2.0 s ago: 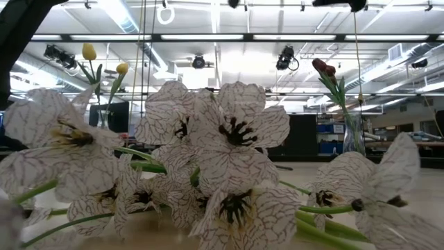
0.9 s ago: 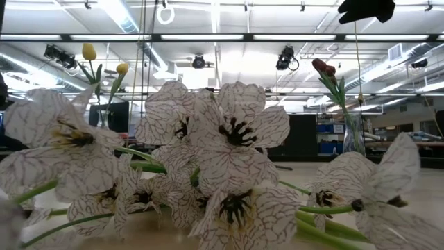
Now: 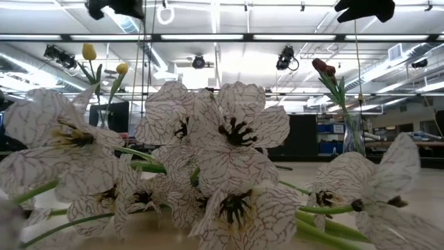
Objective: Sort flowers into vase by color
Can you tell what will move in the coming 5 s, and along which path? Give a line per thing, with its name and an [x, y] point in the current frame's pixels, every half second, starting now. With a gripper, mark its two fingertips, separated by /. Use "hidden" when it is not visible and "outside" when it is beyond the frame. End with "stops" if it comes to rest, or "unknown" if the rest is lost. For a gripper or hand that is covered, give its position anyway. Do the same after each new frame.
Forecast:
yellow tulip: [129, 6] [122, 28] [125, 37] [121, 38] [116, 52] [111, 68] [110, 77] [109, 85] [112, 93] [116, 97] [117, 97]
robot's left gripper: [145, 18]/[145, 18] [125, 38]/[125, 38] [128, 44]/[128, 44] [120, 42]/[120, 42] [116, 55]/[117, 55] [108, 66]/[108, 66] [105, 70]/[113, 71] [100, 61]/[124, 62] [95, 23]/[119, 17] [184, 26]/outside [198, 116]/[224, 101]
robot's right gripper: [336, 11]/[339, 21] [333, 17]/[338, 26] [332, 21]/[337, 28] [332, 21]/[338, 28] [332, 21]/[338, 28] [332, 20]/[338, 27] [332, 20]/[338, 27] [333, 19]/[338, 26] [336, 15]/[341, 23] [339, 14]/[345, 22] [342, 11]/[346, 20]

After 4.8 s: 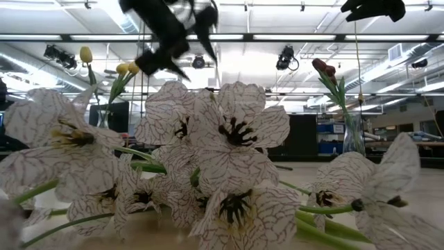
bunch of large purple-veined white flowers: [205, 175] [205, 175] [205, 175] [205, 175] [221, 175] [250, 178] stops
robot's left gripper: [193, 84]/[217, 64] [196, 142]/[222, 132] [180, 157]/[203, 153] [182, 170]/[205, 166] [166, 171]/[181, 171] [204, 149]/[206, 149] [257, 65]/[258, 64] outside outside outside outside
robot's right gripper: [341, 12]/[346, 21] [344, 9]/[348, 18] [345, 5]/[348, 15] outside/[349, 11] outside/[351, 7] outside/[352, 6] outside/[350, 6] outside/[333, 12] outside outside outside

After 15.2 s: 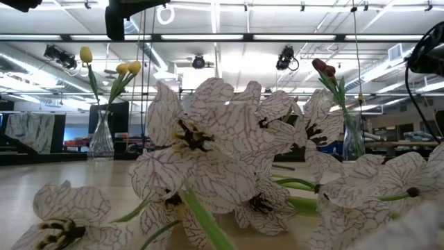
robot's left gripper: outside [170, 1]/outside [170, 1]/outside [181, 20]/outside [250, 89]/[259, 67] [259, 120]/[273, 107] [239, 124]/[254, 119] [239, 157]/[257, 153] [233, 165]/[250, 162] [234, 169]/[251, 167] [235, 170]/[237, 169]

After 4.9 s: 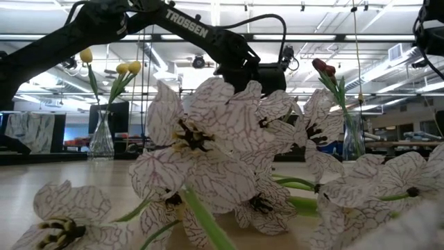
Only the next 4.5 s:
small white blossom sprig: hidden hidden [286, 110] [285, 52] [283, 13] [282, 2] hidden hidden hidden hidden
robot's left gripper: [233, 169]/[241, 169] [238, 170]/[240, 170] [292, 106]/[293, 106] [299, 21]/[300, 20] [272, 3]/[274, 3] outside outside outside outside outside

